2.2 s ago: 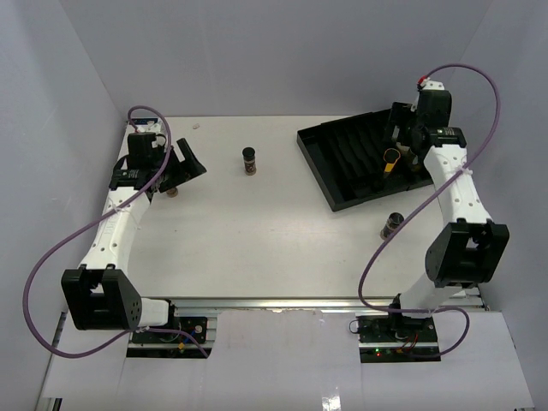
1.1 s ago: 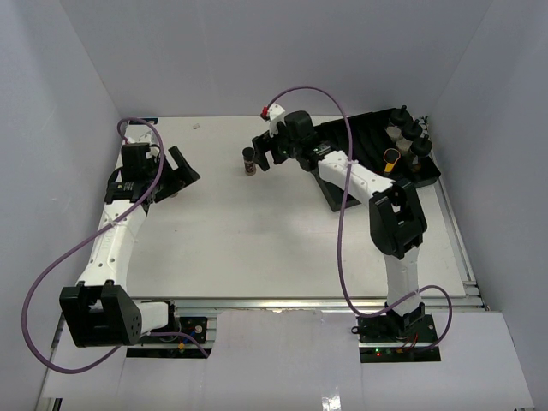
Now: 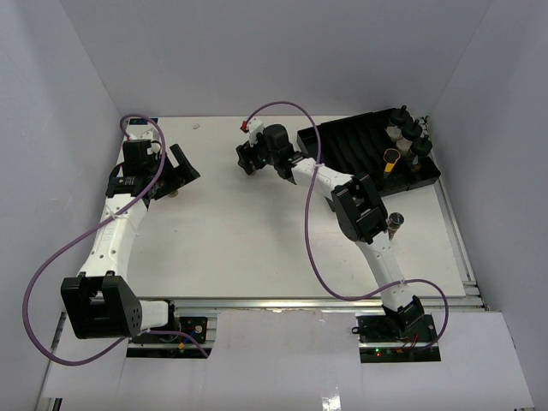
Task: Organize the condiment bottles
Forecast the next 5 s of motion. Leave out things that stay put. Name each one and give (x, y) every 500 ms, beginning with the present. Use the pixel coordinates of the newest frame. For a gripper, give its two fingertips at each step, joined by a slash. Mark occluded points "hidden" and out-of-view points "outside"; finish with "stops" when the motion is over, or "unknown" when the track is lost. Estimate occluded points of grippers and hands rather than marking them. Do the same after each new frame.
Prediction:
black-capped brown spice jar: (249, 161) (250, 158) (280, 135) (311, 129) (314, 138) stops
black-capped brown spice jar: (169, 184) (169, 184) (169, 184) (169, 184) (169, 184) (169, 184) (169, 184) (169, 184) (169, 184) (170, 184) (192, 183)
robot's left gripper: (175, 186)/(198, 174) (174, 186)/(197, 174) (174, 186)/(197, 174) (175, 185)/(198, 172) (175, 183)/(198, 171) (172, 182)/(195, 170) (165, 183)/(189, 170) (153, 181)/(177, 169) (156, 185)/(177, 176) (160, 183)/(174, 177) (177, 181)/(190, 177)
robot's right gripper: (240, 162)/(253, 151) (244, 158)/(253, 151) (262, 113)/(273, 105) (312, 119)/(324, 115) (308, 138)/(319, 134) (308, 133)/(319, 129) (305, 133)/(322, 128) (316, 105)/(341, 96) (329, 89)/(358, 78) (334, 91)/(364, 81) (334, 92)/(364, 83)

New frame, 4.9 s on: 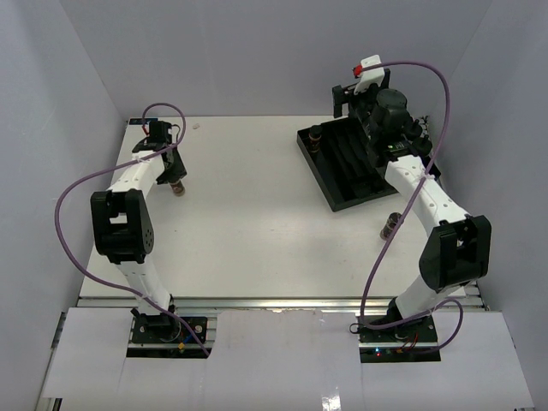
black-capped brown spice jar: (176, 182) (258, 183) (274, 194) (279, 199) (279, 199) (279, 199) (278, 200) (277, 201) (289, 170) (323, 144) (324, 144)
robot's left gripper: (169, 181)/(181, 177) (258, 180)/(271, 181) (272, 195)/(285, 198) (266, 195)/(291, 199) (257, 165)/(284, 165) (165, 187)/(187, 172) (169, 185)/(191, 171) (169, 185)/(192, 172) (170, 185)/(193, 172) (176, 188)/(197, 175) (180, 189)/(201, 176)
robot's right gripper: (335, 92)/(365, 81) (338, 125)/(367, 121) (344, 142)/(373, 138) (345, 144)/(375, 140) (335, 151)/(363, 145) (278, 180)/(300, 169) (262, 203)/(282, 191) (270, 202)/(281, 195) (280, 175)/(292, 168) (326, 136)/(339, 133) (320, 143)/(332, 140)

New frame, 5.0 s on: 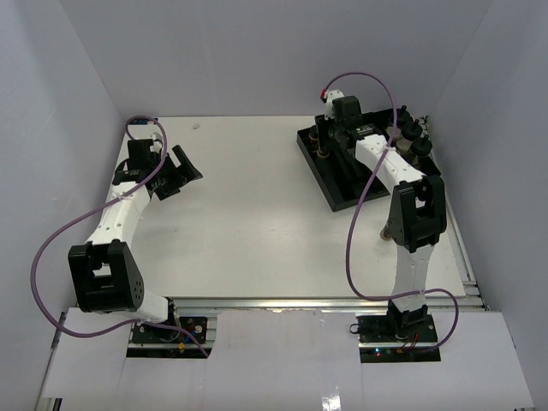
black-capped brown spice jar: (324, 144) (324, 152) stops
spice jar with shiny dark lid: (392, 226) (392, 226) (392, 226) (392, 226) (392, 226) (392, 226) (391, 224) (386, 208) (355, 171) (340, 168) (335, 171)
robot's left gripper: (180, 189)/(200, 175) (181, 189)/(201, 176) (181, 190)/(201, 177) (182, 190)/(203, 177) (187, 205)/(208, 194) (193, 215)/(216, 205) (193, 214)/(215, 205) (192, 213)/(215, 204) (198, 211)/(219, 202) (200, 209)/(221, 199) (200, 208)/(221, 197)
robot's right gripper: (320, 143)/(332, 139) (318, 155)/(330, 152) (314, 158)/(334, 153) (330, 143)/(354, 140) (375, 188)/(403, 190) (385, 215)/(412, 220) (386, 219)/(403, 222) (382, 205)/(396, 207) (348, 156)/(362, 155) (335, 163)/(347, 161) (330, 168)/(342, 166)

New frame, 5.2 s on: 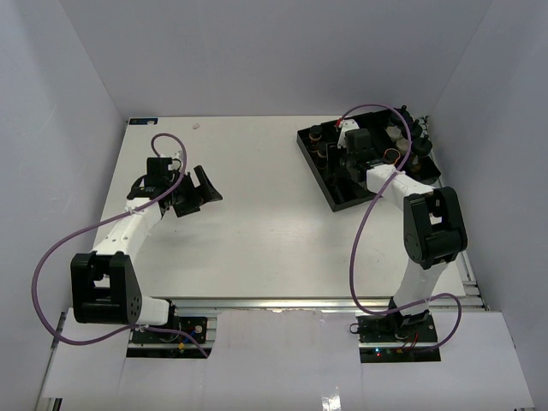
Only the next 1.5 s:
robot's left gripper: (200, 208)/(221, 197) (200, 199)/(221, 190) (218, 175)/(240, 174) (212, 198)/(233, 198)
robot's right gripper: (328, 168)/(343, 166) (326, 167)/(350, 163) (333, 176)/(358, 173) (344, 196)/(368, 195)

